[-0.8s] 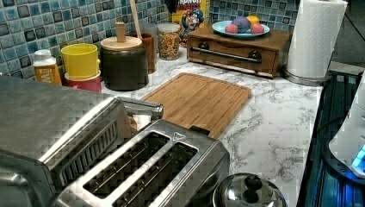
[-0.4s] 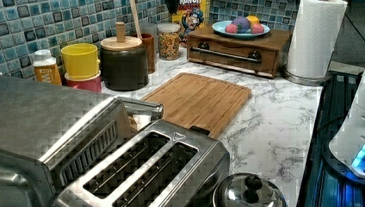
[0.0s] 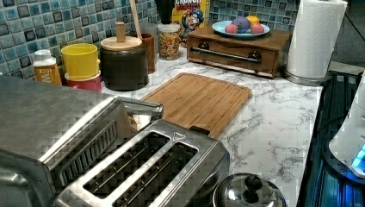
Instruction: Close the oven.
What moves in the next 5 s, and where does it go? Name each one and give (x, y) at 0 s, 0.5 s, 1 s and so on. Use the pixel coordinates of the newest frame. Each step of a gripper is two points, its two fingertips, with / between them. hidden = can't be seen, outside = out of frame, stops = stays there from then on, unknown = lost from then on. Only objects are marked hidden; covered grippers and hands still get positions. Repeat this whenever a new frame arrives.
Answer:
black robot gripper: (167, 25)/(164, 22) (148, 34)/(146, 31) (129, 43)/(127, 40) (127, 61)/(125, 57) (134, 88)/(132, 84) (132, 103)/(130, 99) (124, 100)/(123, 95) (111, 87)/(109, 83) (107, 90)/(106, 86) (108, 99)/(106, 95) (117, 108)/(114, 104)

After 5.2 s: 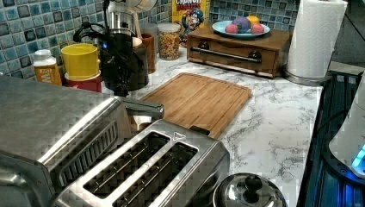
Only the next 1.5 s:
stainless steel oven door: (110, 118) (108, 116) (103, 110) (97, 104)
black robot gripper: (122, 112)/(119, 107) (117, 105)/(115, 100) (100, 90)/(97, 85) (82, 75)/(80, 71)

